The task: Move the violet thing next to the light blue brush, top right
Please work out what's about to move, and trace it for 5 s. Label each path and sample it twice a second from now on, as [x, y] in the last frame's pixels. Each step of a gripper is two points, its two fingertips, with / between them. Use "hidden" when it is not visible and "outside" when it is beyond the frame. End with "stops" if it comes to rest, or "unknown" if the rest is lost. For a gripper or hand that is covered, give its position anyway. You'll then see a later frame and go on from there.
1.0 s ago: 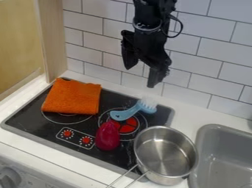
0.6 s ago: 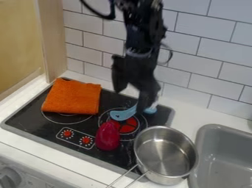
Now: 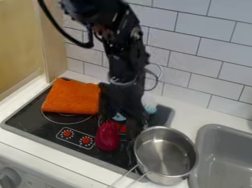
violet toy vegetable: [108, 137] [108, 139] [106, 139] [107, 136] [113, 121] [123, 106] [152, 95] [176, 107] [185, 116] [184, 119] [185, 119]
steel saucepan: [165, 156] [168, 159] stops
black robot gripper: [103, 123]/[130, 141] [99, 131]/[123, 151] [100, 134]/[118, 149] [100, 132]/[119, 146] [103, 119]/[125, 130] [112, 106]/[135, 115] [145, 90]/[161, 103] [170, 102]/[185, 116] [179, 110]/[195, 125] [178, 112]/[195, 129] [177, 110]/[197, 130]

